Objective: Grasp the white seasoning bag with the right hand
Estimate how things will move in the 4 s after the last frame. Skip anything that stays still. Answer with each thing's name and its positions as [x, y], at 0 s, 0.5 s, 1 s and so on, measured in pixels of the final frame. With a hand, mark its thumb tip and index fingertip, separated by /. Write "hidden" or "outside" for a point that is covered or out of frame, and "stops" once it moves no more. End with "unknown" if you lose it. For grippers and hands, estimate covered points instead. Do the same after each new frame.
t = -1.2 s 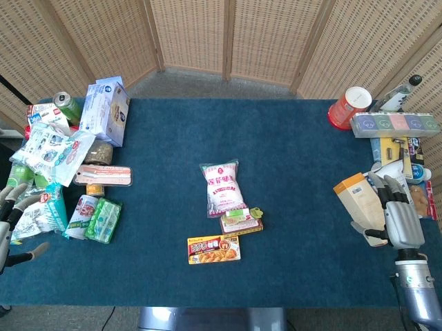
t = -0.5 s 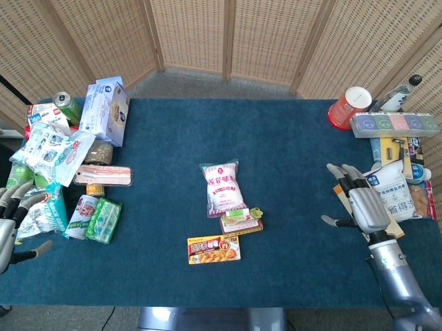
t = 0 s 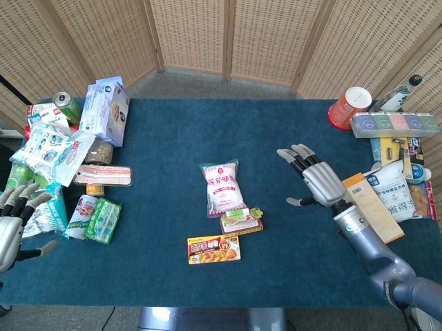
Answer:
white seasoning bag: [223, 189] [223, 189] [223, 189] [223, 189] [220, 190] [217, 191] [232, 190] [243, 179] [246, 165]
left robot hand: [56, 243]/[50, 197] [52, 240]/[45, 194] [50, 238]/[44, 193] [49, 237]/[43, 192] [49, 237]/[42, 191] [48, 236]/[41, 191] [49, 237]/[42, 192] [50, 238]/[44, 193] [52, 239]/[45, 193]
right robot hand: [287, 200]/[278, 151] [260, 199]/[235, 162] [254, 199]/[220, 170] [254, 199]/[217, 178] [248, 200]/[210, 185] [241, 201]/[202, 192] [240, 201]/[221, 199] [247, 190]/[228, 185] [249, 174]/[231, 169]

